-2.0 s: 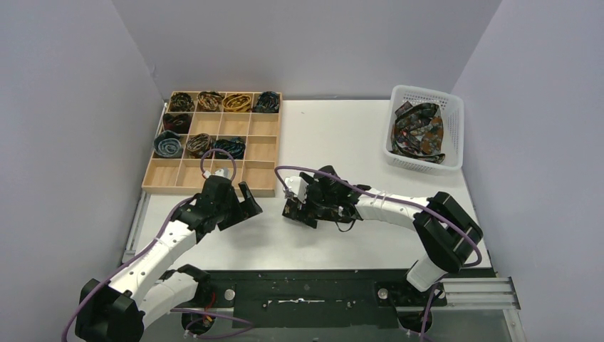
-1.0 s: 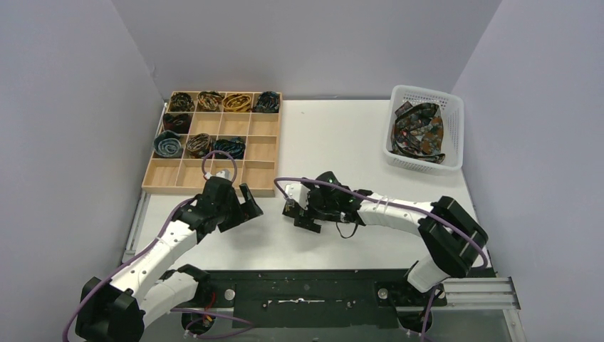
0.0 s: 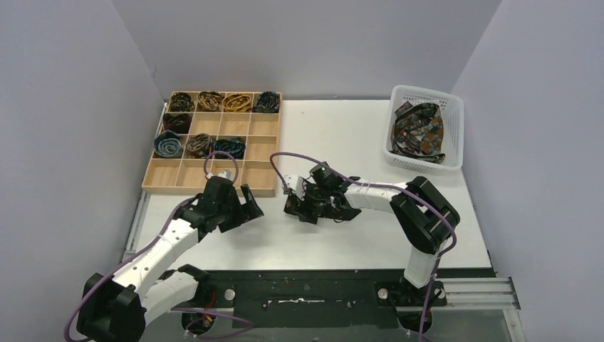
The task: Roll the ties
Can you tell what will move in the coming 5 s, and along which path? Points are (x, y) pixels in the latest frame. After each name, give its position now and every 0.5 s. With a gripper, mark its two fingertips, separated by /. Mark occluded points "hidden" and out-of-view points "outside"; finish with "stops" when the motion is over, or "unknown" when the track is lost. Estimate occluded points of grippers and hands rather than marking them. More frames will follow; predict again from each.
dark patterned tie: (321, 210) (308, 229) (308, 229) (307, 227) stops
left gripper: (254, 218)/(263, 214) (254, 218)/(263, 214) (254, 218)/(263, 215) (254, 219)/(263, 215) (254, 219)/(263, 215) (254, 221)/(264, 217) (253, 222)/(268, 215) (253, 222)/(273, 214) (255, 228)/(275, 220) (258, 230)/(277, 222) (260, 231)/(278, 222)
right gripper: (294, 215)/(297, 203) (278, 234)/(281, 221) (275, 239)/(270, 222) (284, 232)/(288, 217) (287, 234)/(291, 218) (291, 237)/(293, 218) (301, 236)/(299, 218) (312, 234)/(305, 218) (300, 233)/(291, 222) (303, 231)/(295, 220) (306, 230)/(298, 218)

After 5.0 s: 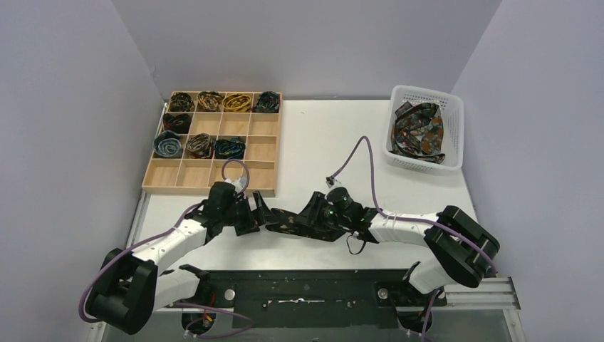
dark patterned tie: (303, 226) (303, 226) (303, 225) (302, 223) (298, 218) (294, 214) (293, 216) (293, 220) (292, 218) (298, 218) (303, 216)
left gripper: (260, 231)/(278, 222) (261, 230)/(280, 221) (265, 226)/(285, 219) (268, 227)/(284, 222) (267, 221)/(278, 216) (265, 217)/(274, 211) (265, 218)/(274, 213) (267, 217)/(278, 213) (276, 219)/(288, 217) (292, 225)/(302, 219) (296, 222)/(300, 210)
right gripper: (306, 230)/(298, 218) (308, 230)/(299, 218) (309, 230)/(299, 218) (311, 229)/(302, 218) (317, 221)/(308, 211) (324, 216)/(316, 207) (325, 222)/(318, 213) (322, 228)/(317, 220) (329, 223)/(322, 217) (351, 218)/(344, 211) (351, 215)/(343, 208)

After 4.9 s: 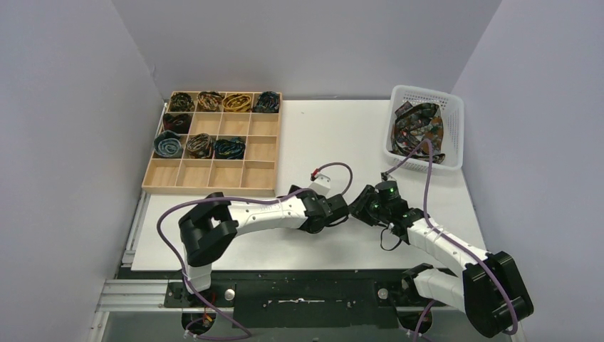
left gripper: (298, 224)/(301, 211) (288, 218)/(296, 209) (278, 213)/(291, 206) (271, 215)/(289, 209) (271, 218)/(291, 211) (276, 219)/(297, 213) (282, 222)/(300, 216) (285, 224)/(302, 218) (282, 226)/(300, 219) (279, 225)/(298, 219) (278, 222)/(298, 216)
right gripper: (355, 216)/(347, 209) (341, 213)/(330, 206) (327, 210)/(313, 203) (322, 215)/(309, 207) (321, 218)/(309, 210) (321, 218)/(310, 212) (323, 219)/(311, 212) (325, 219)/(312, 214) (326, 221)/(312, 215) (326, 225)/(312, 217) (324, 229)/(311, 222)

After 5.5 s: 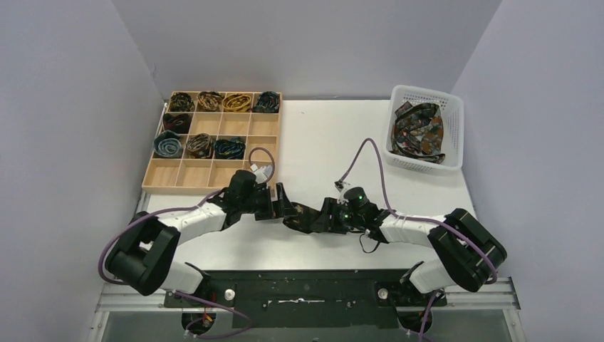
left gripper: (277, 218)/(297, 213) (281, 220)/(302, 215) (282, 226)/(302, 220) (278, 223)/(298, 216) (276, 215)/(295, 207) (283, 212)/(300, 205) (287, 212)/(306, 205) (291, 213)/(308, 209) (293, 213)/(312, 212) stops
right gripper: (322, 232)/(311, 227) (328, 223)/(316, 218) (331, 214)/(317, 208) (328, 215)/(315, 206) (321, 223)/(310, 211) (320, 222)/(310, 211) (320, 223)/(310, 212) (321, 222)/(311, 213) (323, 223)/(314, 215) stops

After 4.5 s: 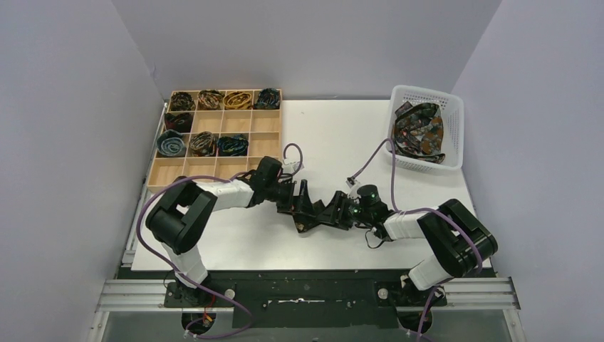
dark patterned tie: (307, 215) (307, 216) (307, 217) (309, 218) (309, 218) (307, 219) (307, 219) (303, 208) (290, 189) (263, 140) (263, 136)
left gripper: (295, 214)/(314, 214) (296, 214)/(315, 215) (297, 215)/(312, 218) (298, 217)/(312, 219) (298, 217)/(312, 220) (296, 220)/(312, 222) (296, 220)/(310, 221) (293, 210)/(307, 211) (280, 193)/(295, 192) (255, 151)/(269, 146) (255, 146)/(267, 142)
right gripper: (326, 225)/(316, 217) (327, 224)/(317, 217) (327, 223)/(315, 216) (335, 224)/(326, 218) (319, 235)/(313, 229) (321, 232)/(314, 227) (327, 229)/(319, 223) (340, 228)/(331, 222) stops

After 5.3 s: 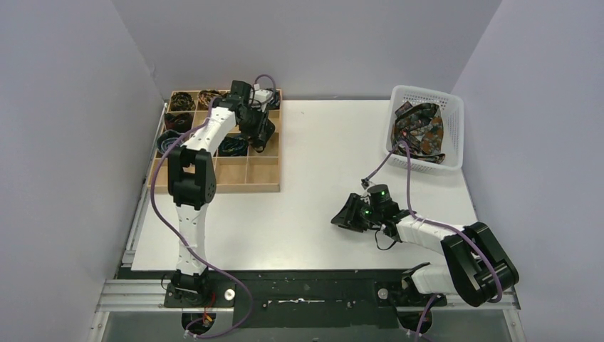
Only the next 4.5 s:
left gripper: (255, 143)/(266, 139) (258, 149)/(269, 146) (258, 150)/(270, 148) (257, 150)/(270, 149) (256, 150)/(270, 151) (255, 147)/(271, 151) (257, 142)/(270, 145) (261, 140)/(271, 143) (258, 124)/(270, 130) (257, 127)/(271, 131)

